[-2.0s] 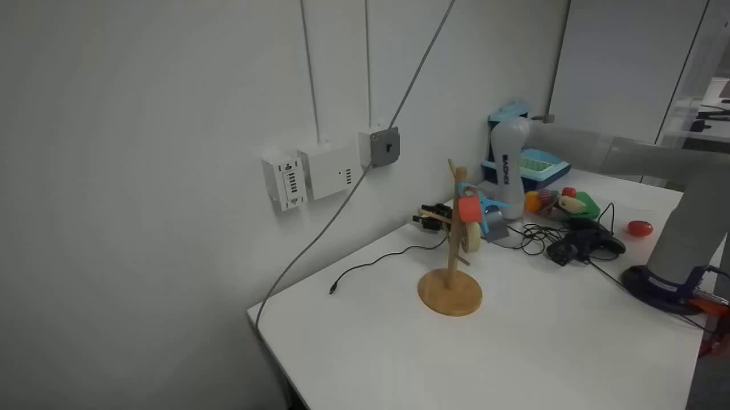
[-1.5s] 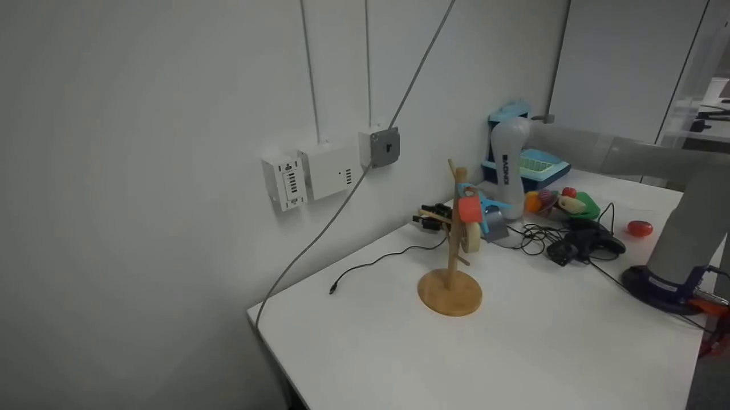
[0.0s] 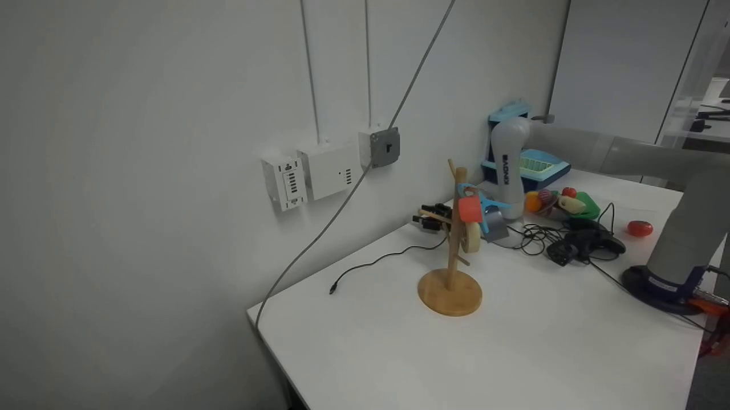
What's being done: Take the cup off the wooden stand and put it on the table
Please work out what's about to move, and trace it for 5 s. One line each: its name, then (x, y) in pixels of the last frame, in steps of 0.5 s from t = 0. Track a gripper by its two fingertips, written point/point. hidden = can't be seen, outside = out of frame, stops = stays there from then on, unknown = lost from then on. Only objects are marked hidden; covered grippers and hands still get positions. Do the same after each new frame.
gripper: outside outside outside outside (727, 140)/(725, 155) (721, 142)/(717, 157) (712, 150)/(706, 166) (653, 164)/(640, 179) (583, 170)/(566, 188) (572, 169)/(555, 186) (569, 190)/(552, 210)

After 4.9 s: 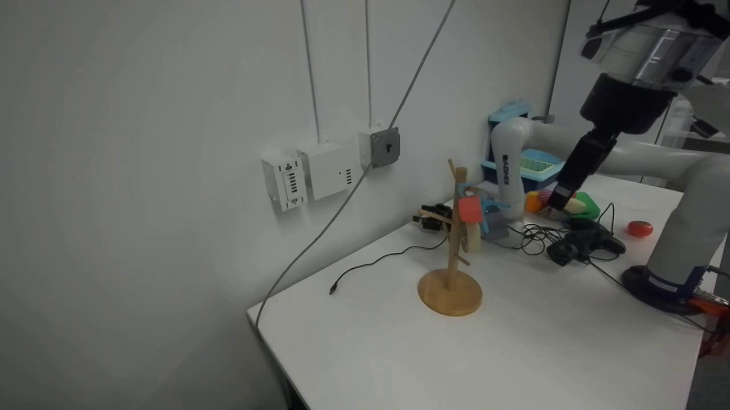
red plastic cup: (470, 208) (470, 208) (470, 208) (470, 208) (470, 208) (467, 206) (463, 203) (459, 202) (458, 203) (460, 201) (463, 195)
gripper: (571, 186)/(554, 205) (549, 206)/(533, 229) (524, 214)/(512, 236) (494, 202)/(480, 220) (489, 209)/(474, 225) (476, 209)/(460, 224) (466, 212)/(457, 220) (460, 212)/(459, 213) (457, 215)/(456, 215) (464, 212)/(463, 213) (468, 204)/(467, 205)

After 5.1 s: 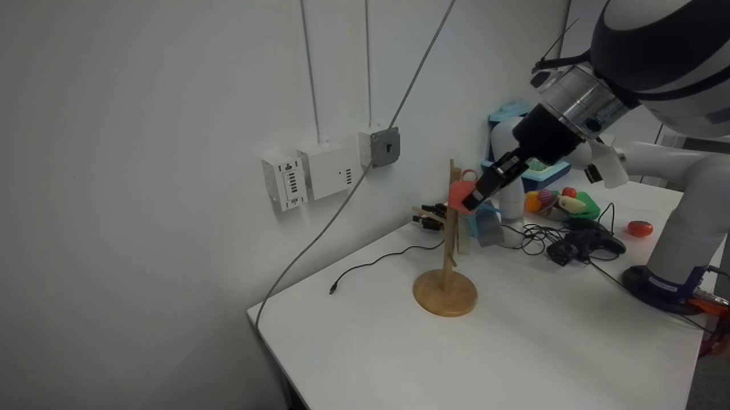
red plastic cup: (463, 194) (477, 229) (510, 247) (545, 263) (560, 275) (557, 282) (562, 290) (570, 303) (566, 309) stops
gripper: (468, 206)/(467, 206) (482, 240)/(482, 240) (541, 277)/(541, 278) (569, 278)/(568, 279) (559, 281)/(557, 282) (556, 288)/(554, 288) (561, 294)/(560, 294) (568, 305)/(566, 305) (575, 314)/(568, 314) (582, 306)/(552, 305) (569, 288)/(533, 288)

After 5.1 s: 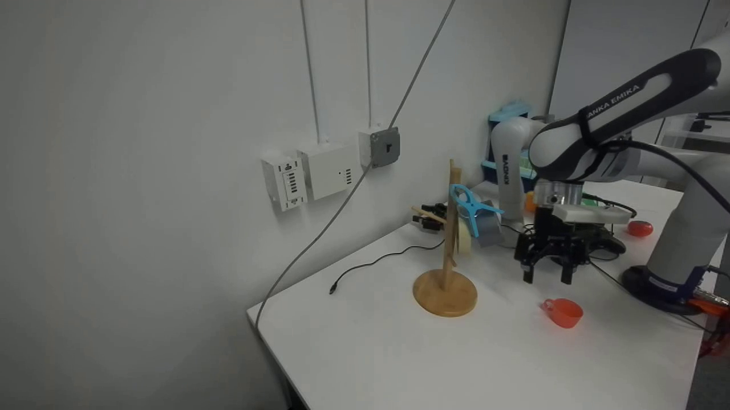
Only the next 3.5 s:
gripper: (566, 283)/(531, 283) (562, 261)/(530, 263) (568, 238)/(541, 245) (579, 215)/(560, 228) (593, 195)/(579, 211) (607, 188)/(596, 205) stops

